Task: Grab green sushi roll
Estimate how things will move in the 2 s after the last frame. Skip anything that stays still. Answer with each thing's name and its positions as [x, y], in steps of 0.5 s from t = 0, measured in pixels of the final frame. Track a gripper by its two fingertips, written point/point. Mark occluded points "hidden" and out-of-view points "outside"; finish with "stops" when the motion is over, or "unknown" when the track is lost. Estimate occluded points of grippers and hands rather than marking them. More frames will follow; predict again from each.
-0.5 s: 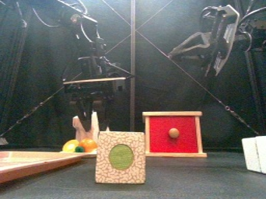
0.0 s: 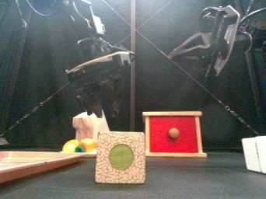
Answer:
left gripper: [99, 118]/[114, 117] [100, 123]/[120, 120] [102, 132]/[128, 126] [99, 141]/[135, 133] [96, 145]/[148, 134]
right gripper: [169, 56]/[170, 59] [173, 56]/[174, 60] [177, 57]/[180, 61] stops

